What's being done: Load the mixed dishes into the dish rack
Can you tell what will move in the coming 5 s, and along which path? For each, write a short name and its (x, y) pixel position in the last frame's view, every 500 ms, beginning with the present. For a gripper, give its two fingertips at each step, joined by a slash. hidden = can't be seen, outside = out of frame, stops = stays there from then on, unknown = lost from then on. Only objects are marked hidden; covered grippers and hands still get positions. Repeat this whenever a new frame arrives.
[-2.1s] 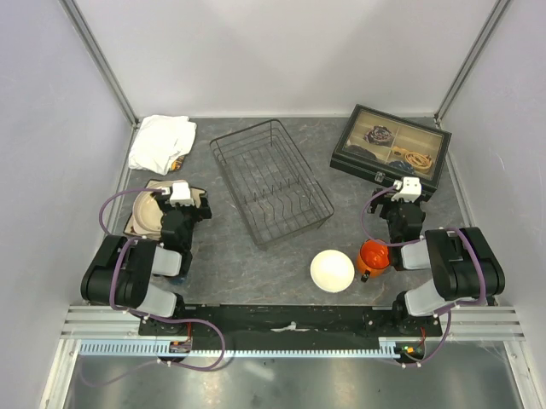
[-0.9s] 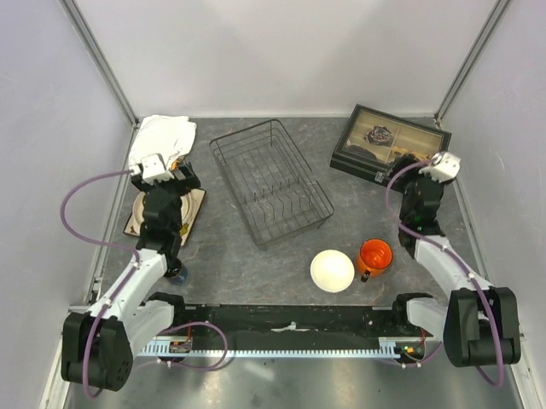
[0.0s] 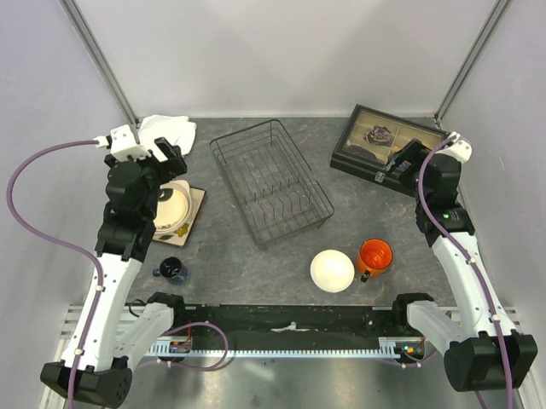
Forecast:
robot's left gripper: (146, 156)/(177, 146) (161, 181)/(186, 173) (171, 199)/(189, 192) (173, 199)/(192, 192) (187, 189)/(205, 183) (263, 222)/(282, 227) (299, 271)/(318, 279) (304, 270)/(323, 276) (308, 272)/(318, 274) (313, 272)/(313, 272) (311, 275)/(311, 275)
robot's right gripper: (392, 156)/(418, 172) (372, 170)/(396, 182) (357, 189)/(381, 199) (357, 202)/(381, 212) (347, 216)/(370, 223) (360, 207)/(384, 218) (375, 207)/(399, 221) (378, 208)/(402, 223) stops

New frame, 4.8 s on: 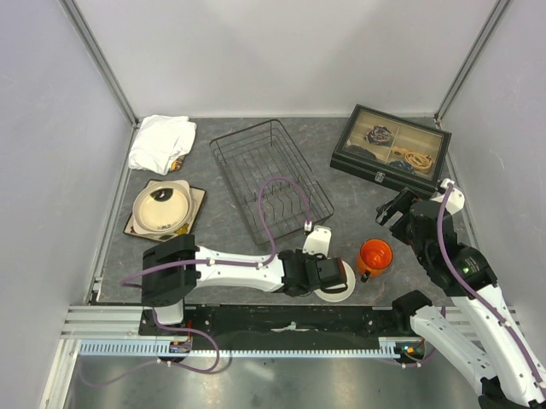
white bowl: (334, 280) (328, 269) (312, 230) (314, 234) (316, 232) (317, 233) (317, 232) (319, 230) (322, 230) (326, 230) (330, 230)
robot's left gripper: (313, 273)/(313, 273) (307, 259)/(307, 259) (291, 223)/(291, 223) (293, 225)/(293, 225) (296, 223)/(296, 223) (297, 224)/(297, 224) (298, 223)/(298, 223) (302, 220)/(302, 220) (304, 220)/(304, 220) (305, 219)/(305, 219) (308, 214)/(314, 216)
robot's right gripper: (380, 208)/(404, 224) (369, 203)/(394, 214) (341, 208)/(360, 212) (333, 213)/(348, 213) (324, 221)/(335, 222) (321, 224)/(328, 227) (320, 224)/(325, 227) (318, 227)/(324, 231) (318, 229)/(323, 232) stops

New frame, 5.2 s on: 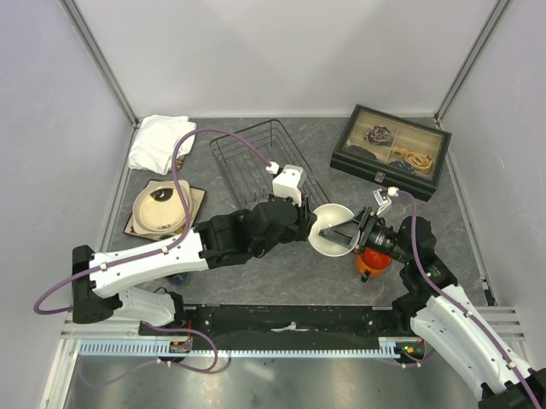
white bowl: (332, 230) (326, 233) (321, 236) (321, 236) (319, 234) (311, 221) (299, 201) (281, 173) (265, 149) (260, 148) (264, 153)
robot's left gripper: (309, 214)/(315, 216) (304, 222)/(307, 223) (302, 222)/(305, 223) (296, 220)/(311, 224) (290, 213)/(307, 218) (269, 208)/(287, 211) (239, 214)/(257, 216) (227, 219)/(246, 220) (221, 221)/(240, 222) (217, 222)/(235, 223) (215, 222)/(233, 222)
robot's right gripper: (321, 232)/(324, 235) (321, 231)/(326, 235) (321, 230)/(326, 235) (321, 230)/(326, 234) (322, 231)/(326, 235) (314, 226)/(323, 233) (298, 197)/(310, 203) (276, 158)/(289, 163) (260, 142)/(274, 145) (253, 145)/(271, 140) (256, 155)/(275, 144)

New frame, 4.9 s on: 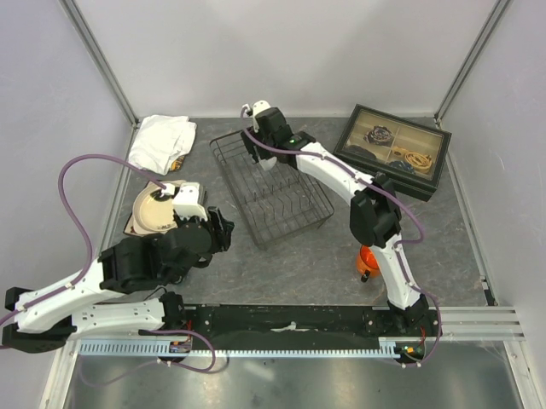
white bowl: (263, 153) (267, 156) (269, 155) (269, 158) (269, 160) (268, 162) stops
robot's left gripper: (215, 222)/(233, 223) (216, 222)/(234, 222) (216, 221)/(234, 222) (215, 224)/(233, 224) (215, 225)/(233, 226) (212, 226)/(230, 226) (212, 228)/(230, 228) (209, 225)/(227, 225) (270, 223)/(290, 231) (344, 254)/(360, 270) (362, 271)/(377, 288)
robot's right gripper: (254, 153)/(274, 143) (267, 152)/(284, 139) (264, 156)/(278, 141) (265, 160)/(277, 144) (262, 158)/(277, 140) (254, 166)/(270, 148) (248, 169)/(264, 151) (260, 150)/(287, 137) (344, 178)/(375, 186) (389, 210)/(413, 230) (403, 206)/(427, 229)

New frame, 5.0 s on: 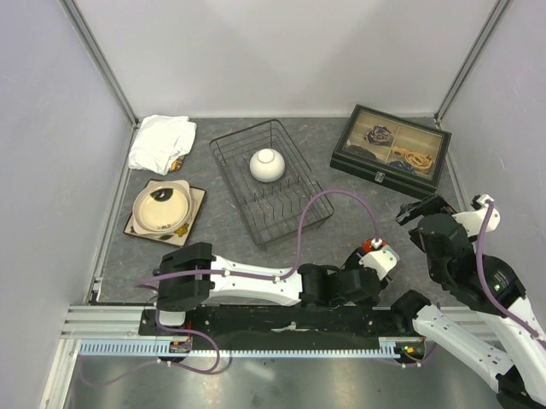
orange mug with black handle: (374, 258) (374, 258) (373, 258) (375, 259) (371, 258) (362, 256) (349, 249) (353, 265) (356, 269) (358, 272) (358, 275)
robot's left gripper: (362, 270)/(377, 286) (359, 267)/(373, 281) (359, 269)/(369, 278) (362, 271)/(367, 275) (363, 271)/(367, 274) (351, 257)/(355, 260) (338, 247)/(342, 250) (342, 266)/(346, 268) (346, 271)/(350, 274) (347, 278)/(351, 280) (340, 284)/(348, 289)
robot's right gripper: (404, 206)/(428, 229) (410, 206)/(434, 230) (410, 207)/(434, 230) (411, 207)/(435, 230) (413, 207)/(437, 231) (419, 202)/(443, 226) (419, 202)/(443, 225) (418, 203)/(442, 226) (421, 203)/(445, 227) stops

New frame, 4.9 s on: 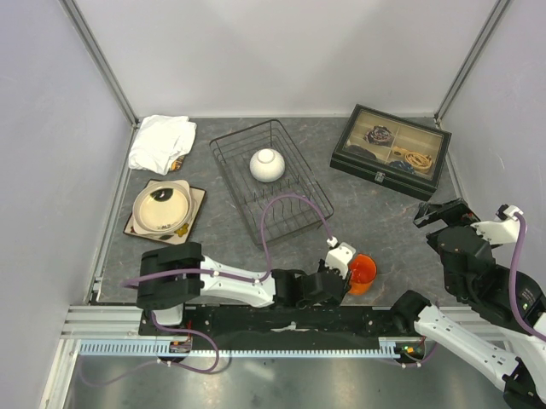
orange mug with black handle: (358, 274) (358, 275) (358, 275) (358, 275) (356, 277) (354, 262) (337, 206) (309, 179) (306, 157) (305, 163) (304, 169)
robot's left gripper: (345, 282)/(350, 286) (336, 284)/(346, 291) (346, 270)/(358, 279) (343, 258)/(356, 265) (342, 262)/(350, 267) (346, 265)/(346, 265) (322, 194)/(322, 194) (295, 178)/(295, 178) (295, 156)/(295, 156) (294, 164)/(294, 164) (295, 169)/(295, 169)
robot's right gripper: (423, 204)/(446, 227) (422, 205)/(446, 228) (422, 207)/(446, 230) (427, 209)/(451, 232) (428, 209)/(452, 233) (428, 210)/(453, 233) (426, 210)/(450, 228) (361, 209)/(385, 213) (321, 216)/(339, 216) (305, 210)/(315, 204) (307, 202)/(312, 196)

